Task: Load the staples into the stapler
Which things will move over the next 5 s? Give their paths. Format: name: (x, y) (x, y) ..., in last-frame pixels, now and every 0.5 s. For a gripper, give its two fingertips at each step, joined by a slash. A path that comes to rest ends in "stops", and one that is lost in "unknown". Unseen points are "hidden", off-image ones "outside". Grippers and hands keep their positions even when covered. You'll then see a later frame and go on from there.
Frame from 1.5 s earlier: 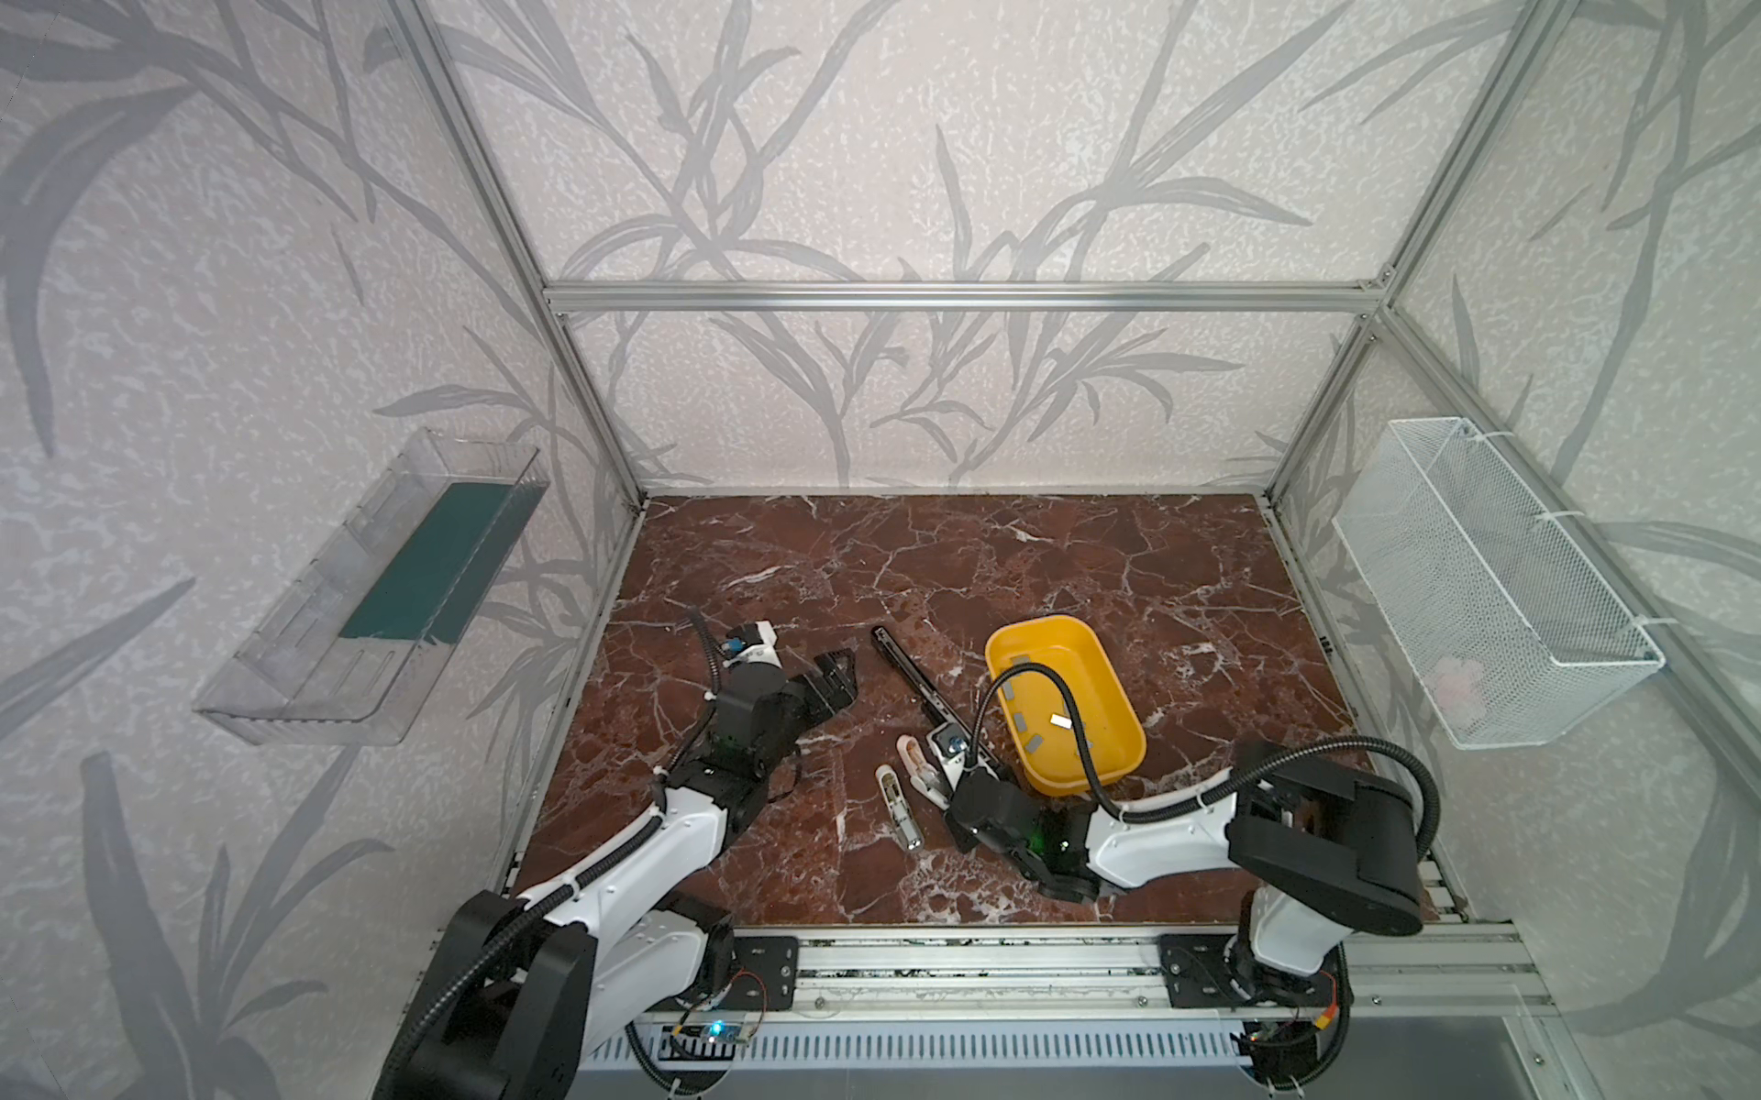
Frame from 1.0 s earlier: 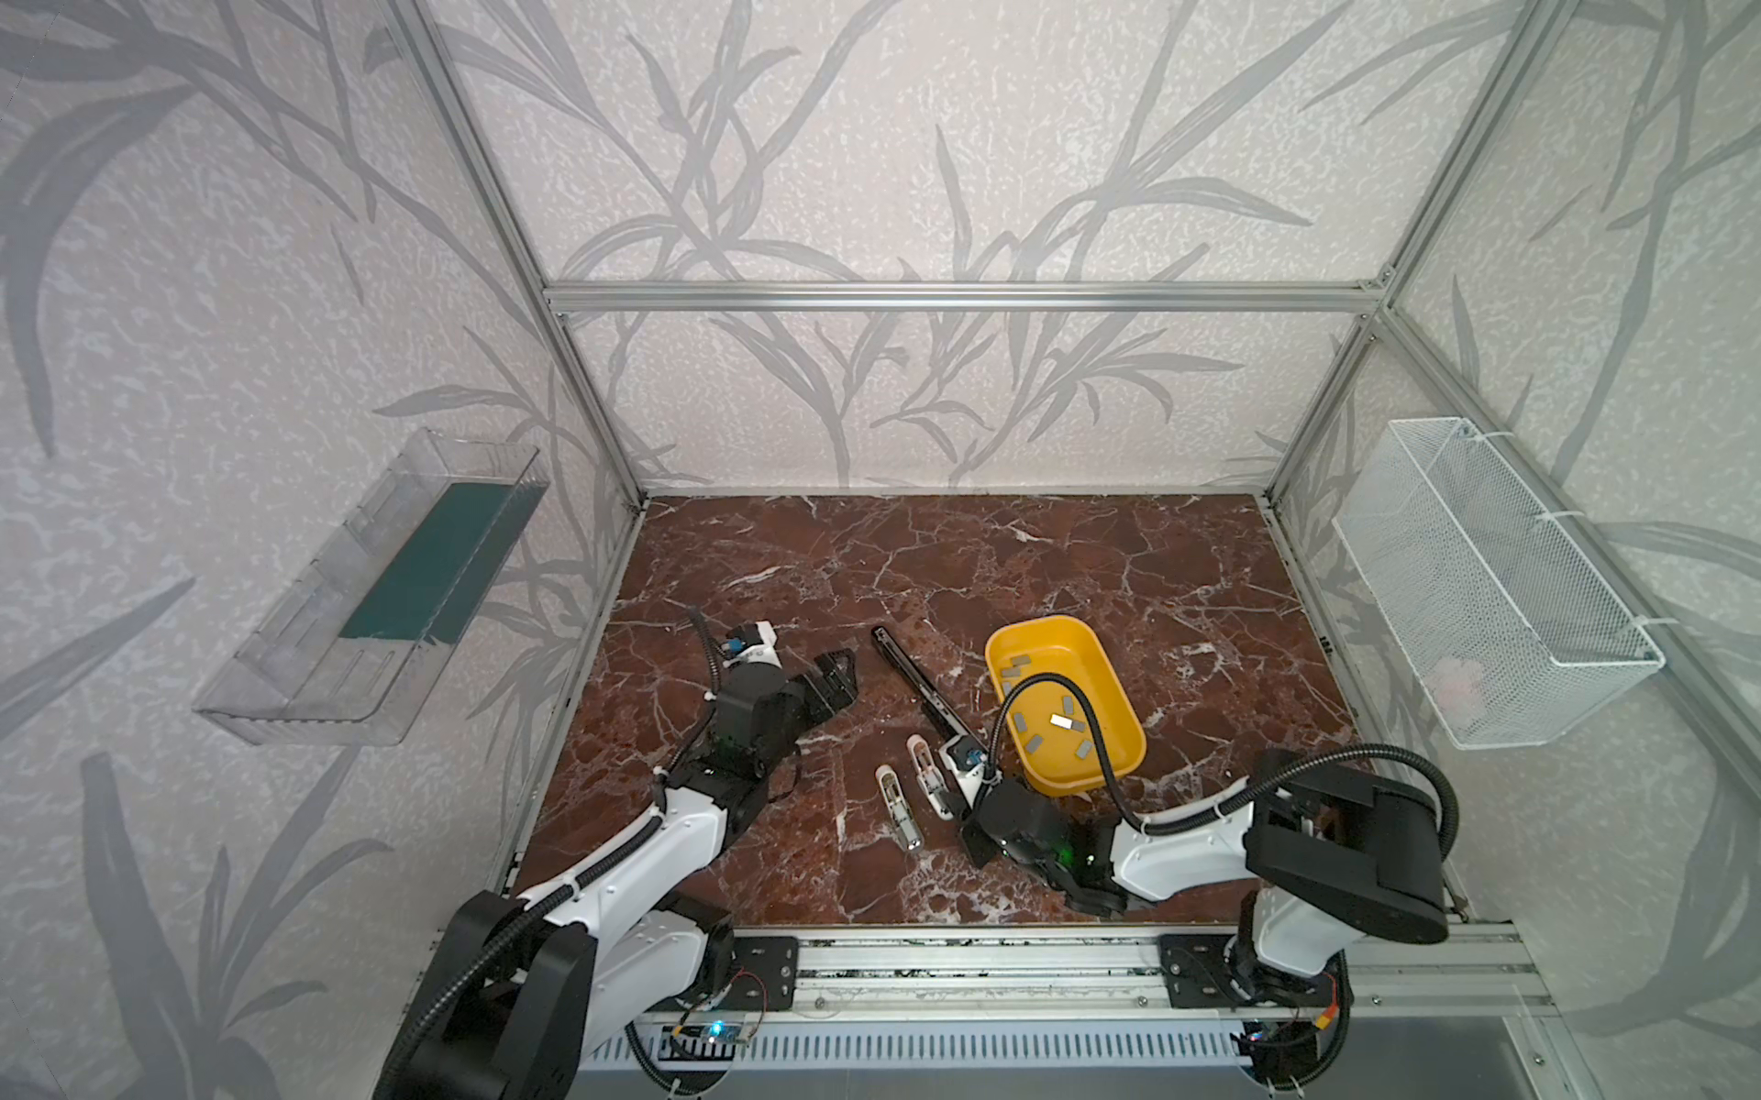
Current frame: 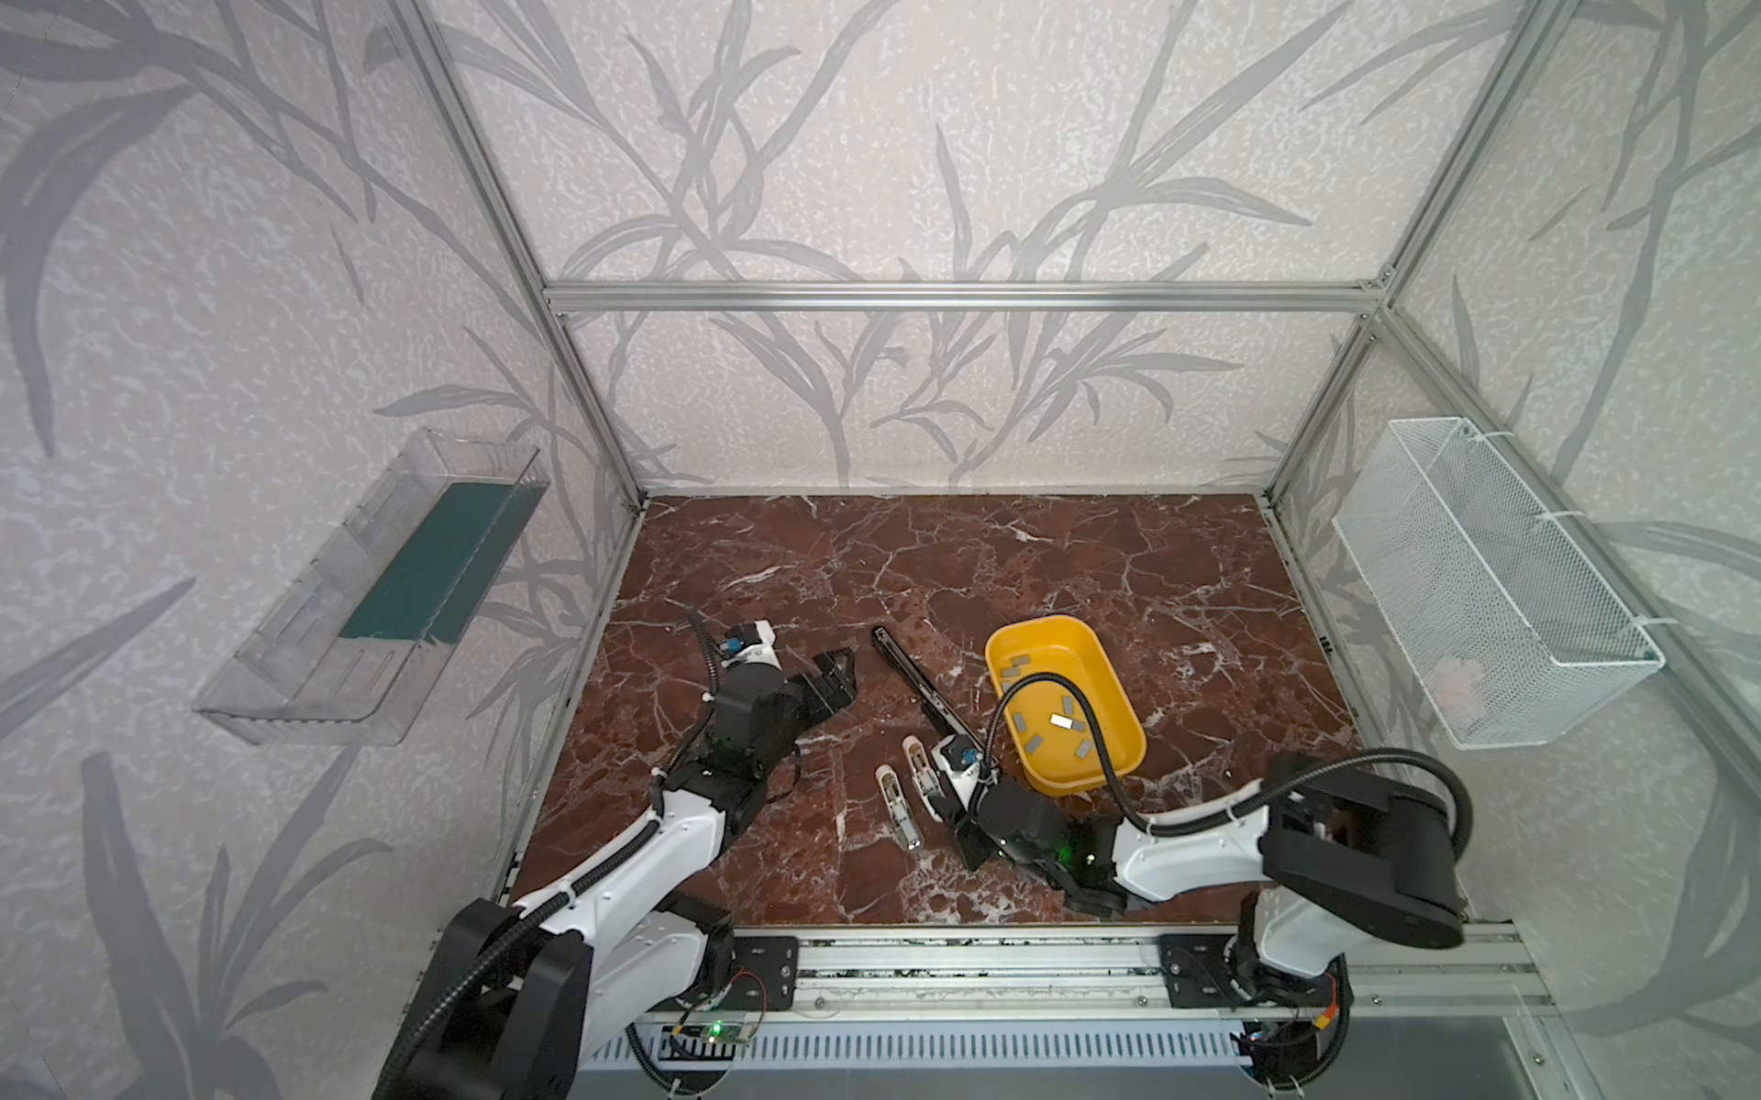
robot's right gripper: (929, 800)/(944, 786) (970, 688)/(1003, 672) (1032, 617)/(1060, 612) (1032, 615)/(1052, 612) (1049, 672)/(1064, 669) (1049, 685)/(1063, 684) (1056, 699)/(1071, 698) stops

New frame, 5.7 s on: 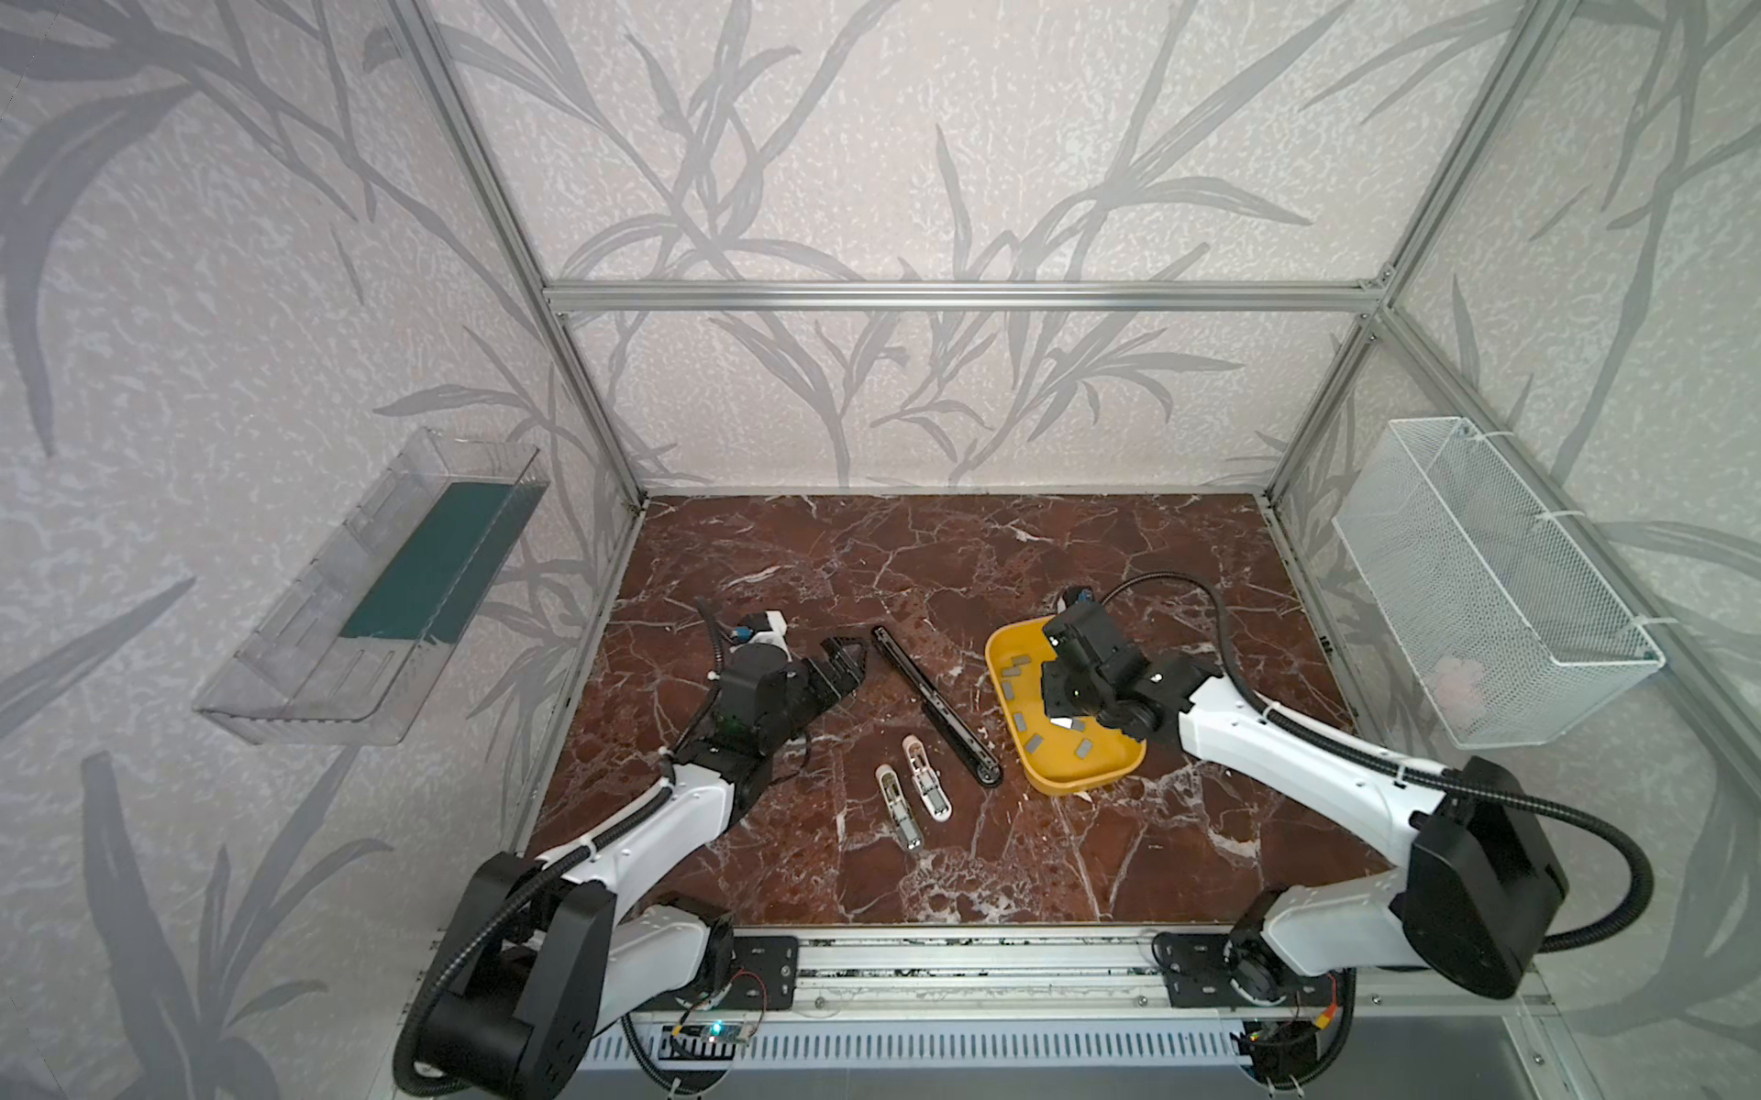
robot's left gripper: (825, 674)/(864, 642) (803, 655)/(834, 620) stops
robot's right gripper: (1056, 677)/(1063, 676) (996, 668)/(1002, 665) (963, 664)/(969, 659) (960, 703)/(965, 697) (965, 734)/(969, 728) stops

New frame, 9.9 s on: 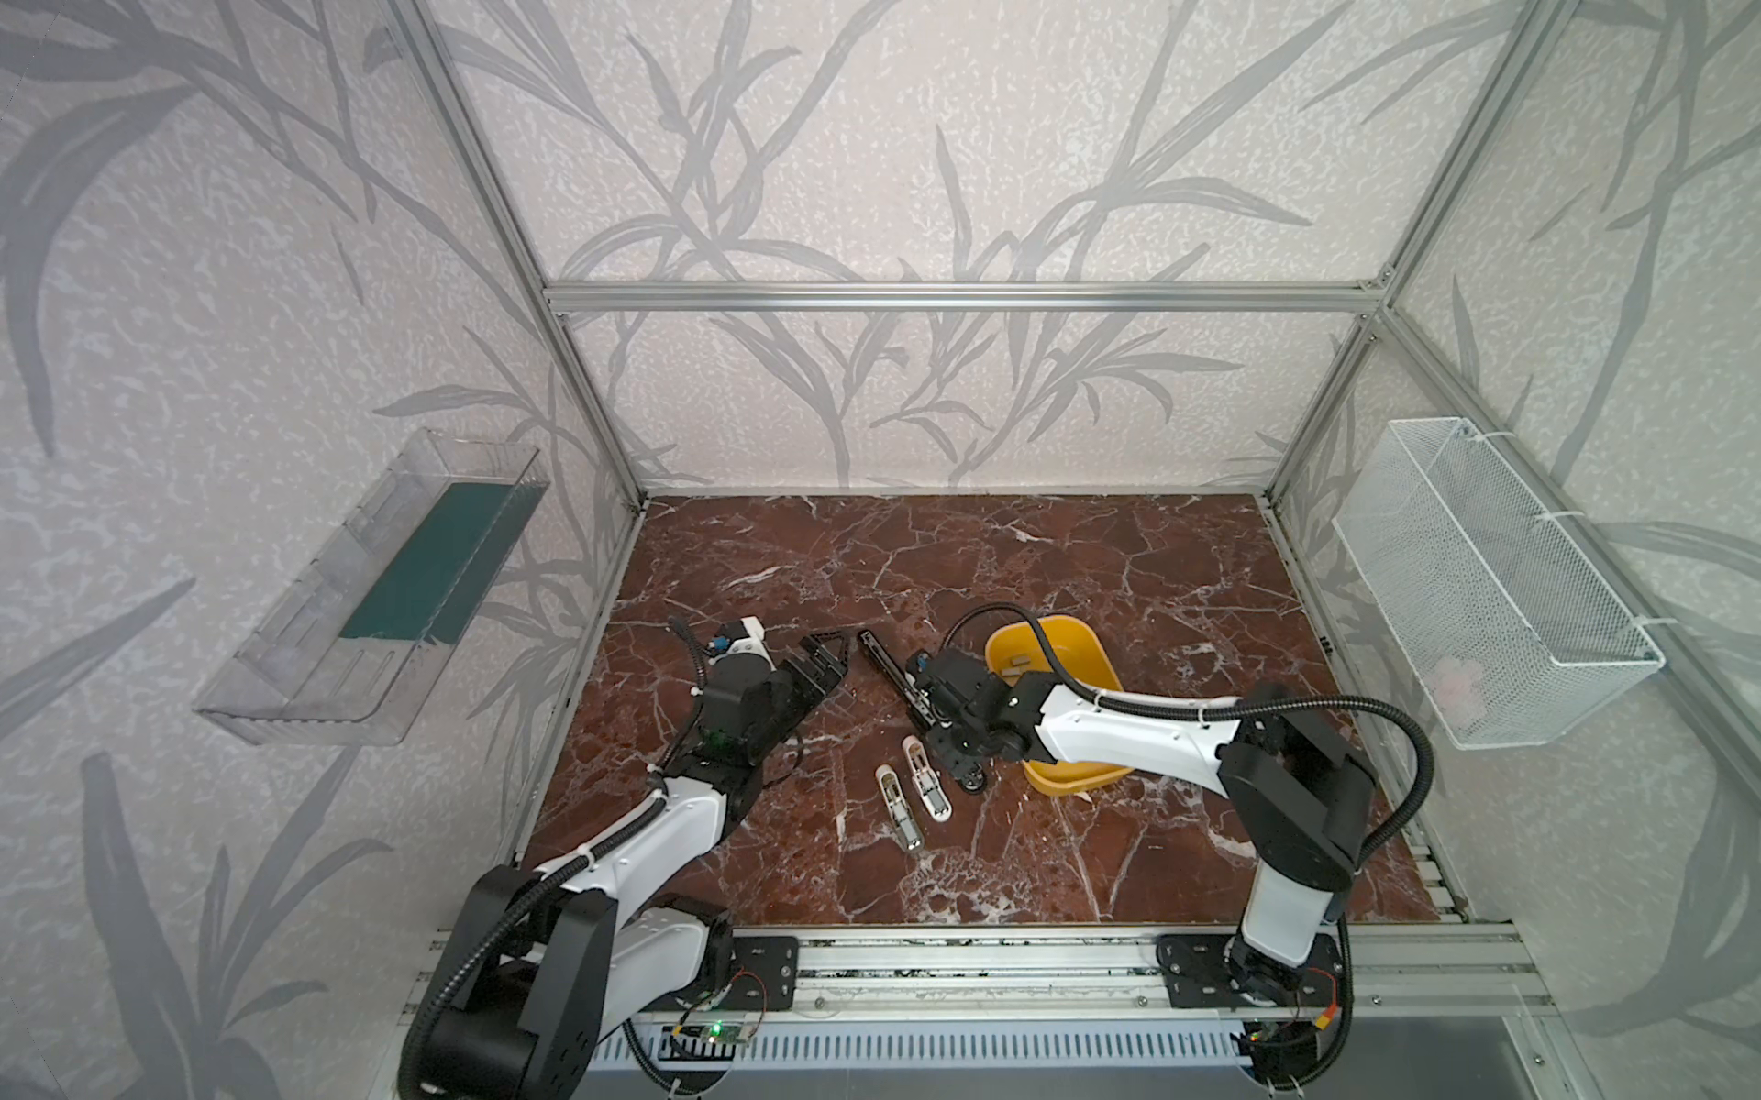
robot's left gripper: (813, 671)/(846, 635) (813, 671)/(846, 635) (814, 673)/(847, 636) (795, 672)/(831, 632) (783, 645)/(827, 617) (795, 643)/(834, 623) (784, 663)/(827, 649) (756, 745)/(804, 730) stops
robot's right gripper: (941, 740)/(946, 735) (940, 741)/(949, 733) (943, 744)/(955, 734) (943, 746)/(972, 718) (932, 772)/(983, 727) (931, 897)/(965, 847) (945, 905)/(975, 860) (922, 896)/(953, 854) (884, 882)/(919, 844) (899, 872)/(935, 839) (882, 862)/(918, 834)

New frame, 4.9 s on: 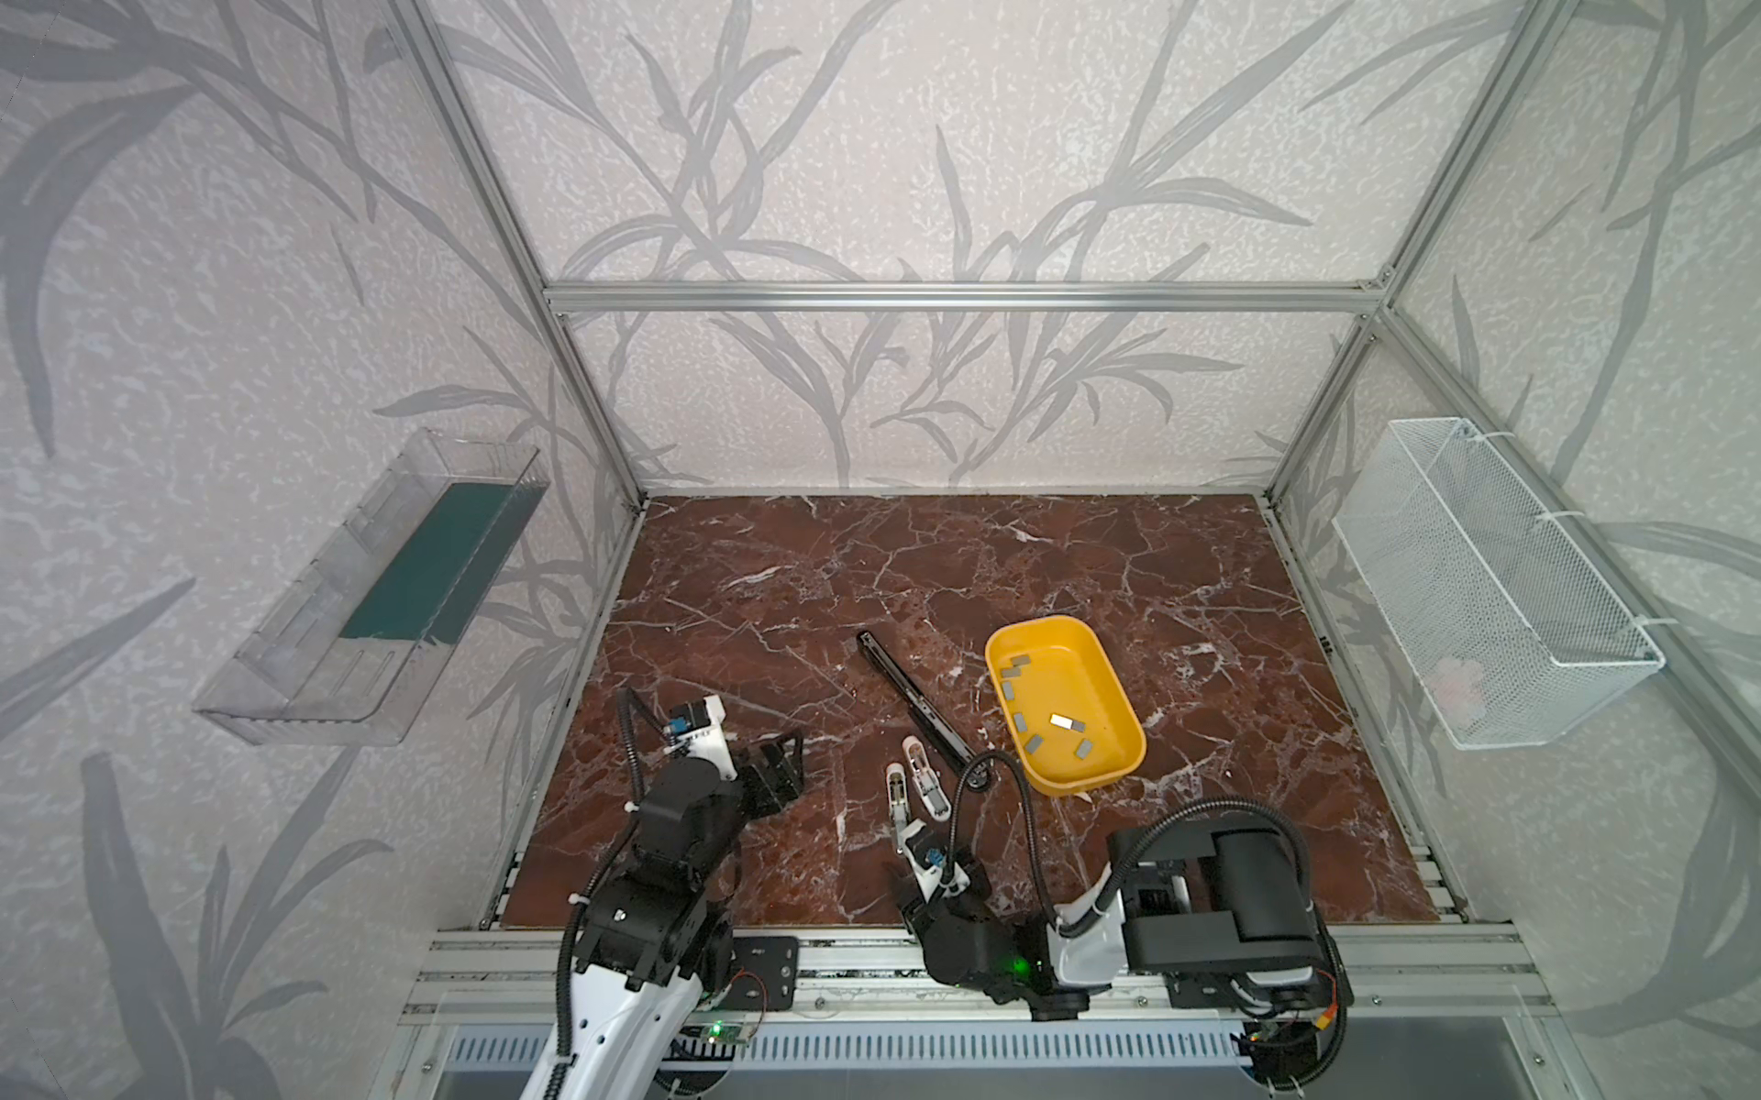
robot's left gripper: (753, 748)/(801, 734) (753, 747)/(801, 733) (777, 744)/(821, 732) (819, 752)/(836, 746) (852, 766)/(862, 765) (873, 774)/(883, 774) (879, 775)/(891, 777) (887, 794)/(899, 798) stops

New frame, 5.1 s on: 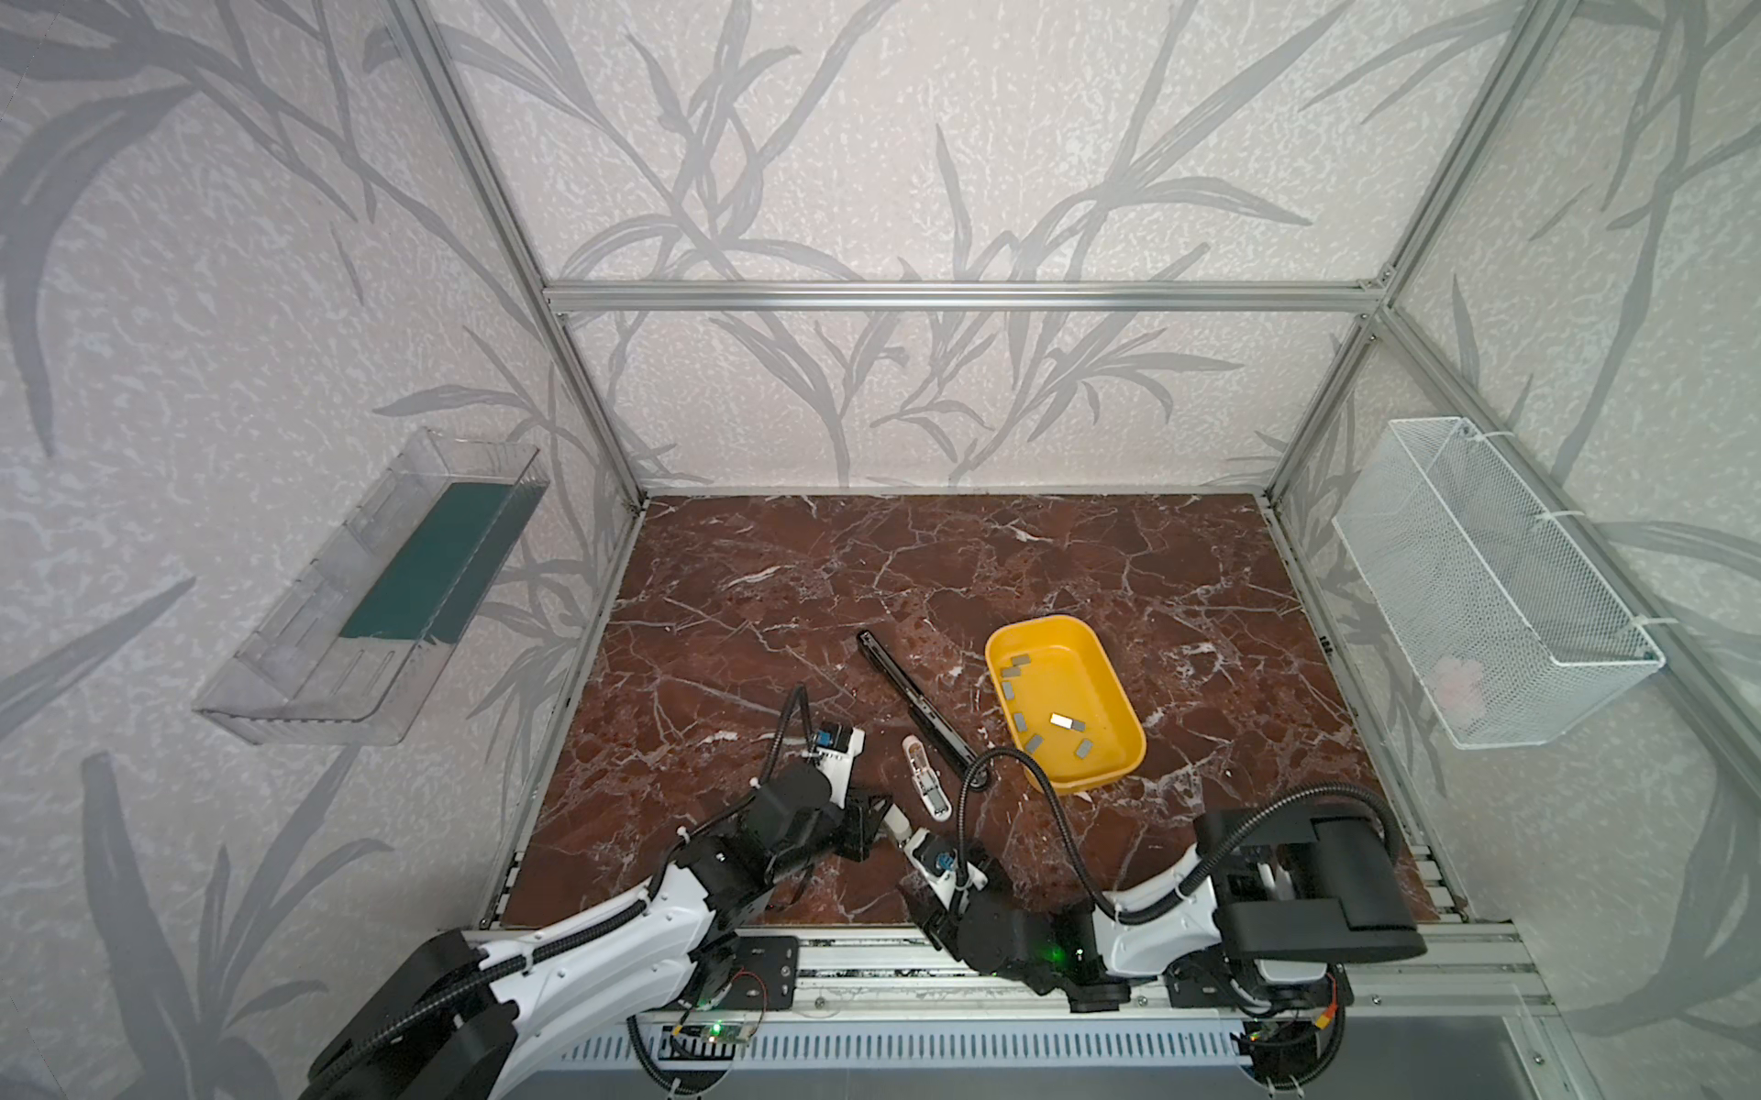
robot's left gripper: (881, 796)/(895, 800) (881, 796)/(894, 801) (881, 797)/(895, 801) (880, 799)/(894, 804) (880, 800)/(894, 804) (848, 775)/(876, 779) (797, 689)/(861, 686) (800, 663)/(863, 669) (814, 650)/(871, 656) stops
robot's right gripper: (899, 888)/(932, 845) (912, 838)/(924, 825) (899, 820)/(910, 810) (895, 822)/(904, 814) (893, 821)/(901, 814) (884, 817)/(909, 792) (928, 800)/(970, 761) (937, 819)/(975, 780) (923, 824)/(956, 794) (921, 815)/(953, 791) (926, 804)/(953, 786)

